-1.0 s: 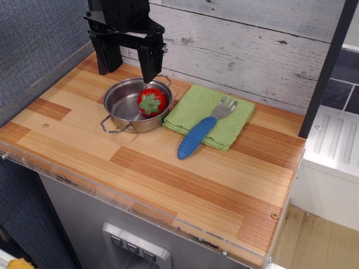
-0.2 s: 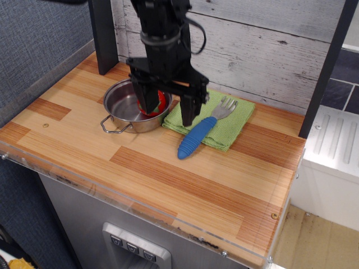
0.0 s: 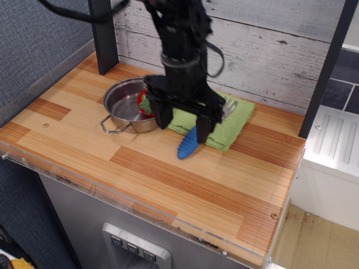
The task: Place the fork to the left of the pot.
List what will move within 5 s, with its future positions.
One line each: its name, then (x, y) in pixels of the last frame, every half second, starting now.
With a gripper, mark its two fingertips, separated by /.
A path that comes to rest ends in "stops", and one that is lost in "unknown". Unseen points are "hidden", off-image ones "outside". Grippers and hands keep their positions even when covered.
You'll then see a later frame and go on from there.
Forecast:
blue-handled fork: (206, 127) (206, 127) (206, 127) (207, 123) (211, 104) (148, 56) (91, 78) (82, 90) (71, 107) (69, 111) (69, 112)
black robot gripper: (163, 128)/(201, 142) (164, 138)/(202, 153) (167, 150)/(203, 167) (175, 146)/(200, 158) (179, 127)/(199, 136) (111, 82)/(132, 90) (57, 103)/(77, 110) (49, 112)/(67, 118) (40, 126)/(57, 132) (38, 120)/(63, 127) (65, 81)/(101, 94)

